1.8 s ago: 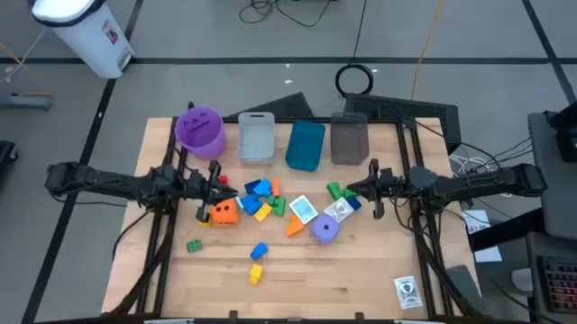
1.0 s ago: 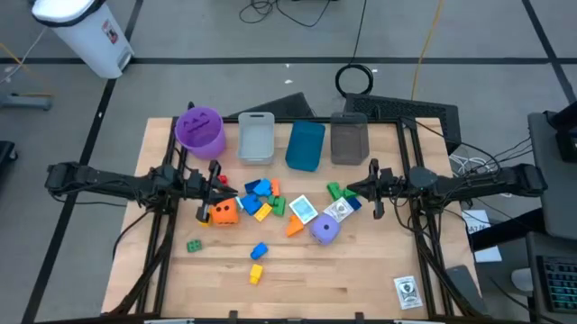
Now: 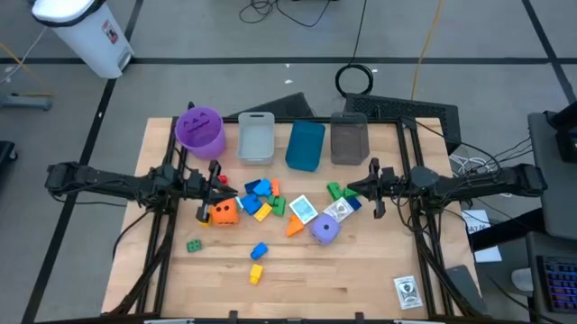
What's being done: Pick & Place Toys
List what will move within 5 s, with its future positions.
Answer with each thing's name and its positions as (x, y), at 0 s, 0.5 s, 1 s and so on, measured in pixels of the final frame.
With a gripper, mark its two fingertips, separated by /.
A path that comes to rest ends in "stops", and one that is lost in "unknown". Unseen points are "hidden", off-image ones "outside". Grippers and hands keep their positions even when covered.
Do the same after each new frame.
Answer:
robot's left gripper: (238, 192)/(238, 195) (238, 192)/(238, 195) (238, 192)/(238, 195) (233, 186)/(233, 189) (228, 173)/(227, 176) (229, 174)/(229, 177) (229, 168)/(230, 171) (235, 164)/(235, 166) (235, 156)/(236, 166) stops
robot's right gripper: (347, 186)/(347, 186) (348, 184)/(348, 184) (356, 172)/(356, 172) (345, 166)/(345, 166) (330, 162)/(330, 162) (336, 170)/(336, 169) (350, 187)/(352, 176) (354, 195)/(356, 182) (357, 196)/(358, 184) (352, 192)/(353, 180) (349, 194)/(350, 182)

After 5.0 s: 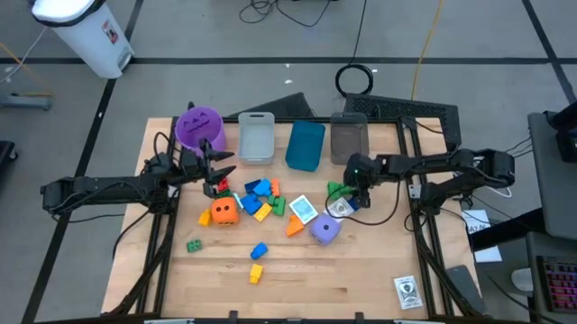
green toy block: (346, 190) (345, 188) (345, 187) (326, 174) (316, 172) (313, 174) (313, 175) (313, 173) (313, 171) (307, 167) (278, 142)
robot's left gripper: (235, 154)/(236, 167) (235, 154)/(237, 167) (235, 154)/(237, 167) (237, 154)/(239, 167) (272, 158)/(271, 172) (306, 166)/(302, 180) (322, 166)/(318, 179) (322, 166)/(319, 179) (322, 168)/(320, 177) (319, 163)/(317, 173) (286, 134)/(287, 144)
robot's right gripper: (349, 194)/(350, 182) (347, 192)/(347, 186) (346, 188)/(346, 188) (323, 175)/(323, 175) (312, 171)/(312, 171) (310, 174)/(310, 173) (310, 177)/(310, 176) (309, 173)/(309, 173) (309, 174)/(309, 172) (313, 173)/(313, 164) (327, 167)/(327, 158)

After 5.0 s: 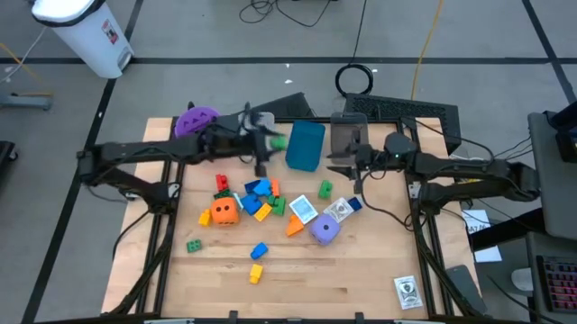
green toy block: (278, 142) (255, 112) hidden hidden hidden hidden (261, 148) stops
robot's left gripper: (286, 134)/(287, 144) (257, 107)/(260, 116) (260, 130)/(261, 138) (264, 140)/(265, 148) (265, 144)/(265, 152) (262, 133)/(263, 144) (264, 121)/(264, 133) (285, 166)/(280, 177) (305, 193)/(297, 207) (303, 189)/(295, 203) (300, 139)/(301, 153)
robot's right gripper: (327, 167)/(327, 158) (324, 185)/(323, 178) (322, 187)/(322, 180) (322, 198)/(322, 191) (322, 196)/(323, 189) (322, 196)/(323, 189) (322, 196)/(323, 189) (322, 195)/(322, 187) stops

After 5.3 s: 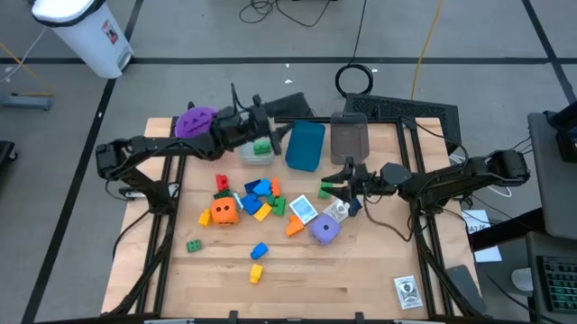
robot's left gripper: (292, 107)/(298, 120) (294, 114)/(299, 125) (306, 192)/(303, 207) (284, 252)/(280, 270) (273, 232)/(272, 248) (277, 204)/(276, 220) (278, 179)/(278, 194) (278, 169)/(278, 183) stops
robot's right gripper: (321, 188)/(321, 181) (322, 187)/(321, 180) (322, 187)/(321, 181) (322, 186)/(321, 179) (319, 176)/(318, 168) (325, 191)/(326, 183) (352, 186)/(356, 180) (349, 197)/(356, 189) (348, 205)/(355, 198) (352, 204)/(358, 198) (354, 202)/(358, 197)

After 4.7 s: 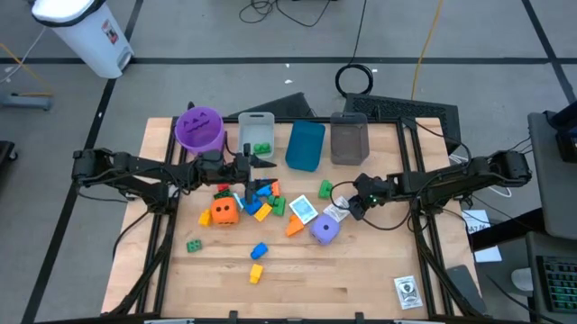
blue toy block: (353, 203) (353, 203) (351, 190) (339, 173) (333, 166) (333, 165) (333, 164) (333, 163) (331, 162) stops
robot's left gripper: (277, 166)/(278, 179) (277, 165)/(278, 179) (277, 164)/(278, 178) (289, 167)/(286, 181) (319, 161)/(317, 174) (333, 161)/(330, 175) stops
robot's right gripper: (353, 203)/(358, 197) (352, 202)/(357, 197) (344, 187)/(348, 182) (334, 165)/(336, 157) (331, 169)/(331, 160) (332, 168)/(332, 159) (332, 168)/(332, 159) (332, 168)/(332, 158) (328, 166)/(328, 157) stops

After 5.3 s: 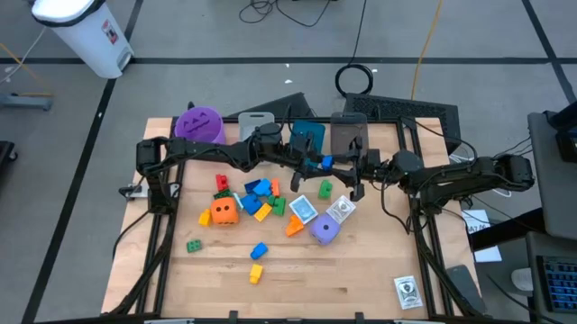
blue toy block: (327, 162) (326, 162) (310, 148) (284, 128) (268, 111) (266, 108) (265, 120) hidden hidden hidden hidden
robot's left gripper: (334, 163)/(331, 172) (333, 164)/(331, 172) (317, 146)/(316, 155) (285, 125)/(288, 133) (266, 110)/(271, 116) (265, 107)/(269, 113) (262, 120)/(266, 127) (256, 136)/(259, 142) (255, 147)/(257, 154) (255, 144)/(258, 154) (276, 123)/(278, 134)
robot's right gripper: (327, 167)/(327, 157) (329, 167)/(330, 154) (347, 168)/(347, 152) (338, 196)/(339, 184) (342, 181)/(347, 170) (341, 180)/(345, 169) stops

